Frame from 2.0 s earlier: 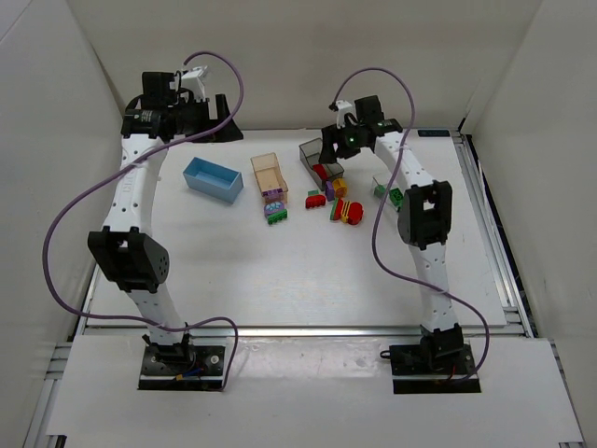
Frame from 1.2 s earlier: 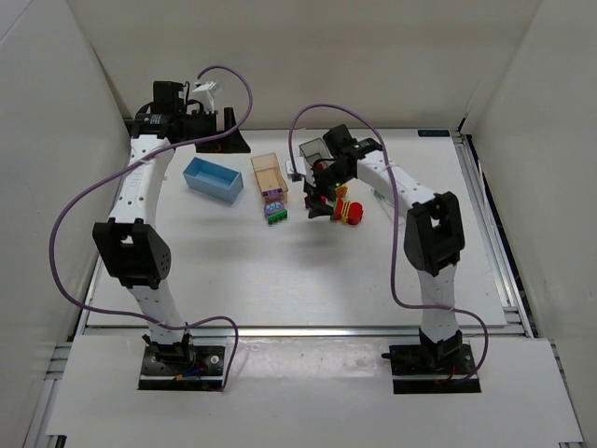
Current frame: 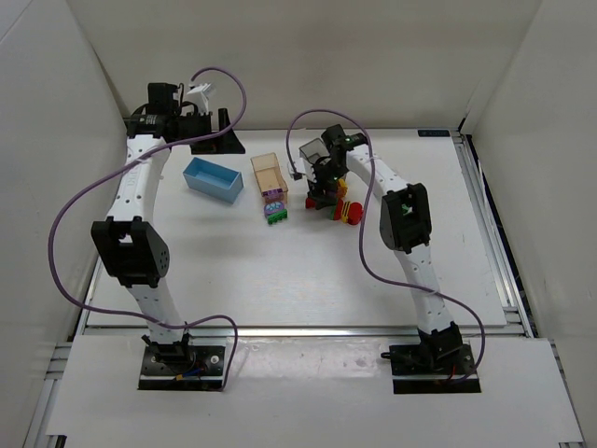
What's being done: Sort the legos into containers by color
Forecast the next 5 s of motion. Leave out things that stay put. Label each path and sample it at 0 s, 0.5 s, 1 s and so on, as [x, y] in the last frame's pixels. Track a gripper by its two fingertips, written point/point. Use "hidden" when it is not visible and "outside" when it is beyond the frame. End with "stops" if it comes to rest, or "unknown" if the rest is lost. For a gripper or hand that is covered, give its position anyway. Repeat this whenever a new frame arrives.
long red lego brick: [315, 201] [305, 198] [294, 196] [285, 194] [285, 190] [285, 188] [286, 190] [286, 196] [297, 199] stops
small green lego brick: hidden hidden hidden [284, 184] [284, 181] [284, 180] [284, 181] [283, 187] [295, 189] stops
robot's left gripper: [222, 151]/[244, 150] [225, 155]/[246, 153] [250, 195]/[261, 186] [268, 188]/[274, 180] [281, 196]/[287, 190] [281, 195]/[284, 192] [281, 196]/[284, 194] [279, 202]/[280, 204] [288, 203]/[286, 208] [295, 203]/[293, 209] [295, 200]/[293, 206]
robot's right gripper: [316, 209]/[312, 189] [316, 208]/[313, 198] [310, 176]/[313, 164] [287, 198]/[285, 183] [286, 195]/[284, 180] [285, 194]/[284, 179] [285, 200]/[284, 174] [322, 163]/[331, 144] [317, 165]/[316, 171] [301, 167]/[299, 171] [294, 183]/[291, 185]

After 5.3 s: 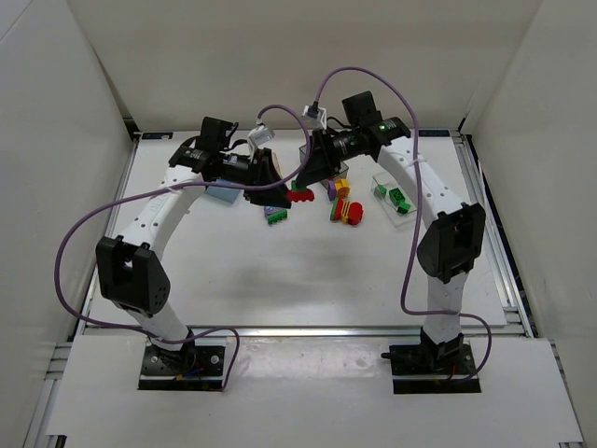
long red lego brick: [300, 195] [303, 202] [312, 220] [317, 196] [326, 160] [323, 150] [318, 147] [321, 147] [329, 152] [330, 158] [329, 166]
small green lego brick: [298, 186] [300, 180] [308, 168] [344, 168] [382, 186] [394, 196] stops
robot's left gripper: [293, 198]/[292, 204] [293, 198]/[292, 203] [304, 221]/[303, 226] [310, 183]/[312, 188] [318, 163]/[323, 166] [314, 155]/[320, 157] [309, 152]/[315, 154] [313, 149]/[319, 152] [322, 158]/[328, 161] [319, 155]/[329, 160] [313, 143]/[330, 151]
robot's right gripper: [294, 185]/[292, 186] [294, 185]/[293, 185] [304, 168]/[304, 167] [360, 156]/[364, 155] [382, 185]/[389, 183] [392, 200]/[400, 197] [390, 197]/[408, 192] [394, 180]/[420, 173] [397, 188]/[424, 180] [398, 188]/[425, 181] [384, 199]/[408, 189]

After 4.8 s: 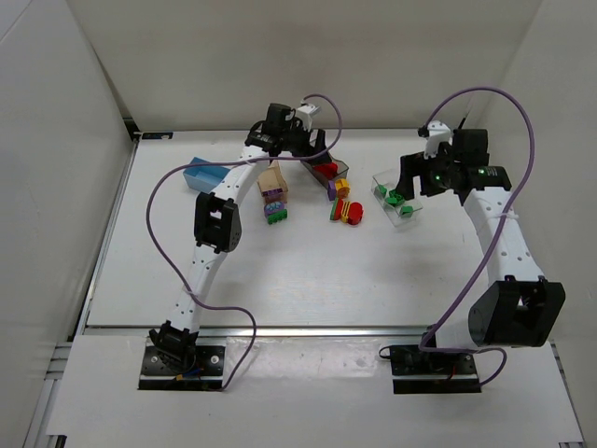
red oval lego brick: [354, 213] [354, 213] [354, 213] [354, 213] [354, 213] [354, 214] [355, 200] [328, 201] [309, 202] [309, 208] [337, 220]
yellow black-striped lego brick: [345, 212] [345, 212] [345, 212] [345, 212] [345, 212] [346, 213] [347, 196] [319, 197] [300, 199] [299, 206] [279, 202]
red curved lego brick: [339, 210] [339, 210] [339, 210] [339, 210] [339, 210] [339, 211] [339, 193] [311, 193] [291, 196] [290, 205] [271, 203]
flat green lego plate: [334, 209] [334, 209] [334, 209] [334, 209] [334, 209] [334, 210] [333, 191] [305, 192] [284, 195] [283, 204] [264, 203]
robot's left gripper: [314, 152]/[331, 161] [288, 98]/[308, 106] [256, 135]/[275, 140] [243, 132]/[262, 135] [242, 132]/[261, 135] [243, 134]/[261, 136] [261, 192]/[270, 186] [286, 198]/[293, 193] [290, 195]/[297, 191] [291, 198]/[295, 196] [272, 197]/[275, 195]
robot's right gripper: [396, 190]/[423, 182] [361, 215]/[380, 198] [353, 214]/[364, 195] [349, 223]/[356, 202] [352, 231]/[359, 210] [352, 225]/[358, 210] [355, 211]/[363, 191] [322, 215]/[327, 194] [306, 215]/[309, 193] [311, 220]/[314, 198] [336, 230]/[344, 211]

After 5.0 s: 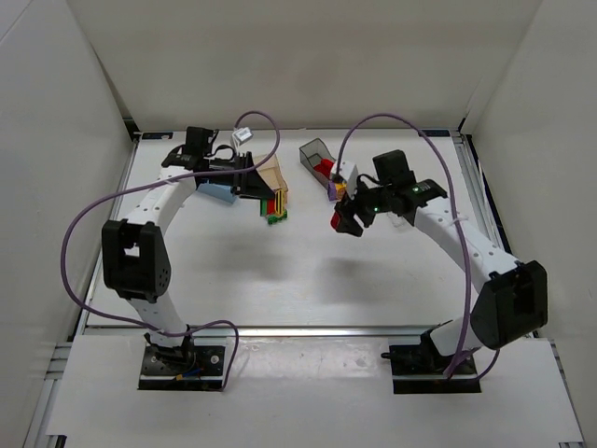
red oval lego brick: [339, 220] [324, 149] [317, 142] [318, 148] [318, 156] stops
yellow black-striped lego brick: [278, 202] [270, 201] [256, 193] [251, 187] [252, 187] [263, 190] [269, 183] [269, 182] [269, 181] [279, 183] [288, 163]
red curved lego brick: [270, 203] [261, 202] [248, 194] [243, 190] [245, 190] [254, 192] [259, 185] [260, 183] [260, 182] [259, 194] [249, 200]
flat green lego plate: [263, 203] [255, 202] [241, 195] [236, 191] [238, 191] [248, 193] [254, 185] [254, 183] [254, 182] [253, 194] [242, 200]
robot's left gripper: [272, 197]/[275, 195] [262, 193]/[266, 193] [247, 187]/[252, 186] [243, 182]/[247, 181] [244, 182]/[248, 181] [258, 185]/[260, 185] [265, 174]/[265, 175] [267, 173]/[266, 173] [267, 171]/[266, 172] [266, 182]/[265, 182] [252, 190]/[252, 191]
robot's right gripper: [336, 228]/[345, 210] [319, 153]/[334, 145] [311, 148]/[325, 142] [312, 155]/[326, 148] [308, 158]/[326, 149] [318, 124]/[323, 117] [284, 166]/[283, 169] [269, 173]/[267, 174] [266, 176]/[266, 176] [272, 179]/[271, 179] [295, 153]/[296, 152]

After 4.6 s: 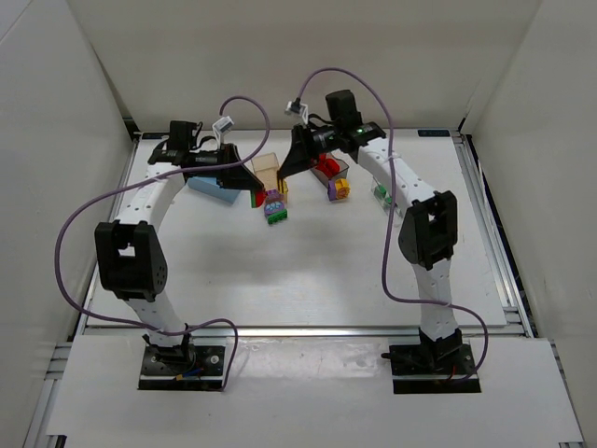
yellow black-striped lego brick: [282, 184] [290, 159] [256, 167] [219, 174] [229, 172] [223, 179] stops
red curved lego brick: [259, 196] [246, 201] [229, 196] [218, 196] [217, 198] [217, 189] [275, 176] [288, 165] stops
flat green lego plate: [253, 196] [240, 201] [223, 197] [212, 197] [211, 199] [211, 189] [268, 177] [282, 166] stops
robot's left gripper: [263, 186]/[262, 186] [250, 189]/[250, 190] [220, 179]/[223, 181] [213, 182]/[218, 184] [213, 185]/[218, 186] [213, 177]/[217, 179] [277, 167]/[280, 167] [294, 149]/[293, 149] [296, 154]/[295, 154] [295, 154]/[294, 154] [291, 155]/[290, 154]
robot's right gripper: [278, 175]/[277, 175] [289, 153]/[290, 151] [255, 158]/[259, 155] [217, 170]/[223, 165] [225, 167]/[233, 160] [231, 169]/[246, 155] [377, 95]/[404, 81] [314, 177]/[320, 175] [294, 161]/[296, 158] [284, 170]/[285, 169] [289, 168]/[290, 168]

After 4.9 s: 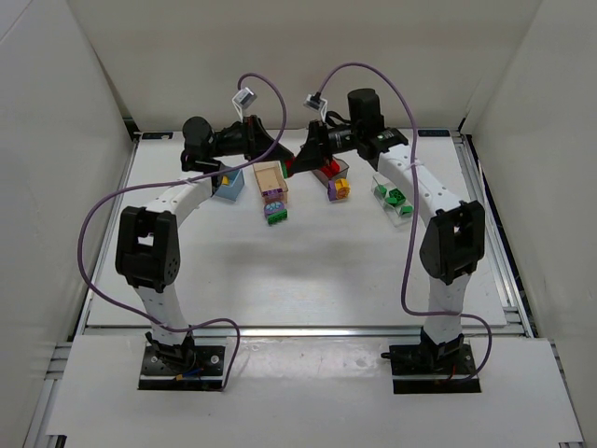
red curved lego brick: [289, 166] [288, 165] [288, 165] [287, 164] [287, 164] [289, 163] [309, 152] [329, 144] [339, 151] [329, 154] [331, 162]
flat green lego plate: [284, 167] [283, 167] [283, 166] [282, 166] [282, 166] [282, 166] [284, 171] [282, 173] [269, 165] [253, 157] [247, 157]
robot's left gripper: [293, 155]/[292, 155] [291, 155]/[290, 155] [293, 156]/[292, 155] [286, 163]/[284, 161] [284, 163]/[282, 162] [286, 161]/[285, 160] [288, 163]/[287, 162] [281, 172]/[280, 171] [263, 157]/[265, 158] [247, 155]/[251, 156] [244, 156]/[247, 156]
robot's right gripper: [287, 170]/[288, 169] [290, 168]/[291, 168] [285, 169]/[286, 169] [290, 168]/[290, 168] [290, 168]/[290, 167] [286, 170]/[285, 170] [295, 164]/[294, 165] [332, 146]/[332, 146] [332, 155]/[338, 153] [326, 159]/[333, 156] [326, 162]/[333, 160]

